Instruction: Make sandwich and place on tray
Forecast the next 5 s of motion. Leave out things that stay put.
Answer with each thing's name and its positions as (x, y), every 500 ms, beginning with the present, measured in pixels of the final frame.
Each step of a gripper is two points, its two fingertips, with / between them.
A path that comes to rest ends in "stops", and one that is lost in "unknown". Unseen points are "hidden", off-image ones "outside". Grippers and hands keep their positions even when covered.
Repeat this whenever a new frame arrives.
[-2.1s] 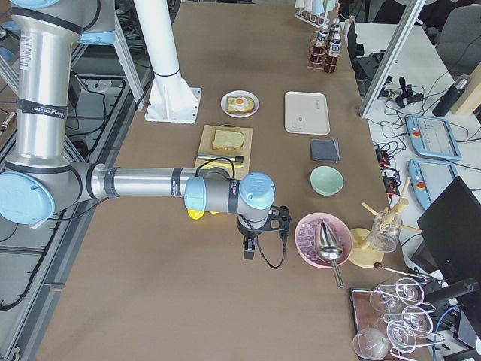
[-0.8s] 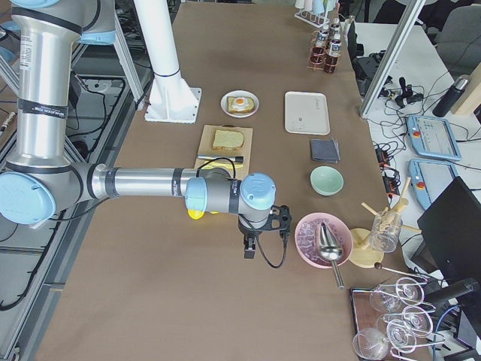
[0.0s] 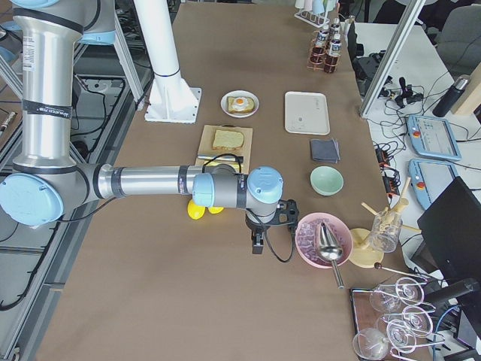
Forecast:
robot's left gripper: outside outside outside outside outside outside outside outside/(270, 2) outside/(272, 1) (286, 2)/(280, 10) (290, 16)/(284, 22)
robot's right gripper: (255, 222)/(255, 248) (258, 221)/(258, 247) (259, 220)/(260, 246) (258, 218)/(259, 245) (257, 220)/(257, 246) (257, 222)/(257, 248) (260, 219)/(261, 245) (270, 206)/(272, 231) (272, 183)/(273, 207) (274, 175)/(273, 199) (273, 158)/(271, 181)

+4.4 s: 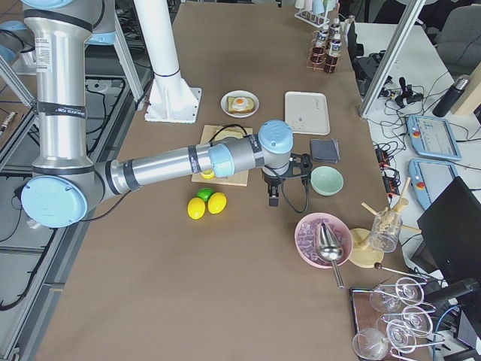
robot's left gripper: outside/(278, 6) (289, 13)/(283, 20) (292, 20)/(286, 26) (289, 27)/(285, 32) (287, 30)/(282, 35) stops
robot's right gripper: (274, 178)/(273, 202) (274, 162)/(272, 185) (267, 141)/(264, 163) (258, 127)/(255, 146) (244, 124)/(241, 142) (234, 128)/(231, 144) (228, 134)/(226, 148) (226, 138)/(224, 151) (226, 141)/(224, 153) (226, 145)/(225, 150) (225, 146)/(224, 151)

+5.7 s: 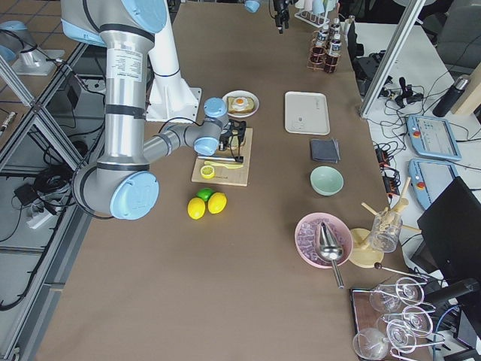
plain bread slice: (228, 140) (231, 126) (234, 112) (236, 99) (239, 99) stops
robot's right gripper: (227, 146)/(227, 147) (231, 127)/(231, 127) (237, 109)/(237, 110) (235, 99)/(235, 100) (239, 95)/(239, 96) (242, 101)/(242, 101) (240, 102)/(240, 102) (238, 103)/(237, 104) (236, 103)/(236, 105) (240, 96)/(237, 108) (244, 88)/(240, 105)

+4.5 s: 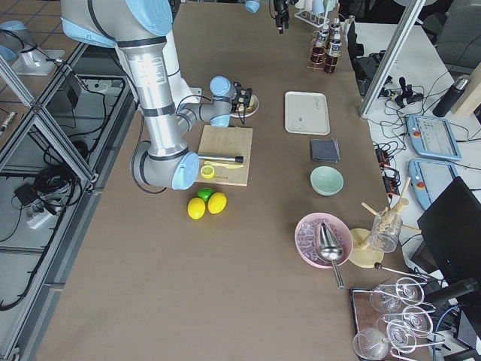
robot's left gripper: (286, 29)/(281, 33) (286, 29)/(281, 34) (286, 31)/(282, 35) (278, 56)/(275, 57) (264, 78)/(261, 80) (262, 79)/(260, 83) (259, 81)/(257, 86) (252, 87)/(250, 91) (248, 90)/(247, 91) (245, 92)/(243, 94) (240, 95)/(239, 96)
robot's right gripper: (240, 95)/(237, 108) (244, 88)/(241, 106) (258, 97)/(253, 114) (268, 110)/(261, 127) (273, 135)/(266, 152) (266, 166)/(262, 184) (264, 192)/(264, 211) (261, 205)/(262, 226) stops

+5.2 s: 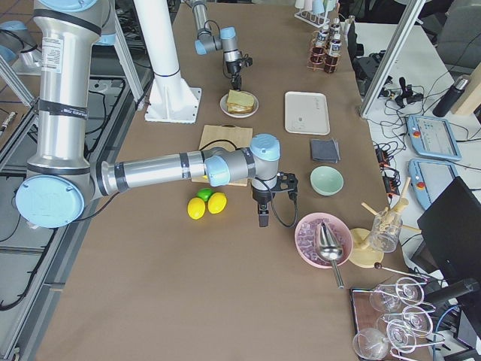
plain bread slice: (240, 100) (239, 98) (238, 97) (251, 96) (266, 96) (282, 96) (296, 97) (311, 98) (312, 102) (310, 105) (308, 107)
round white plate: (239, 104) (238, 102) (236, 101) (249, 101) (264, 101) (280, 102) (295, 102) (311, 102) (311, 106) (309, 109) (307, 111)
bread slice with fried egg: (240, 105) (238, 103) (236, 102) (249, 102) (264, 102) (280, 102) (295, 102) (310, 103) (310, 107) (308, 110) (306, 111)
robot's left gripper: (239, 95)/(239, 96) (238, 93)/(238, 93) (239, 92)/(239, 92) (244, 91)/(244, 91) (252, 94)/(252, 94) (270, 93)/(270, 93) (289, 93)/(289, 93) (300, 94)/(300, 94) (299, 98)/(300, 98) stops

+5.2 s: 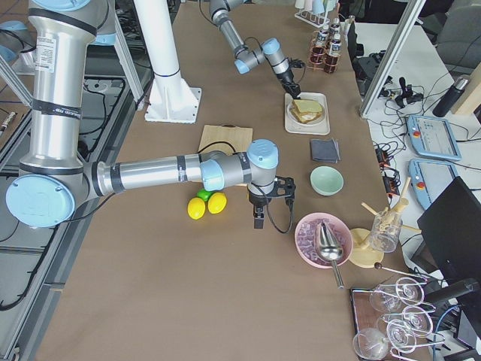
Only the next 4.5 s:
robot's left gripper: (296, 99)/(299, 101) (298, 92)/(306, 94) (296, 79)/(303, 81) (289, 53)/(292, 58) (291, 27)/(291, 33) (295, 11)/(291, 19) (287, 8)/(285, 15) outside/(279, 2) outside outside
robot's right gripper: (258, 204)/(258, 227) (258, 204)/(258, 226) (258, 204)/(258, 226) (256, 211)/(255, 235) (255, 228)/(255, 254) (252, 234)/(251, 261) (249, 237)/(248, 264) (248, 239)/(246, 266) (250, 237)/(247, 264) (255, 233)/(250, 260)

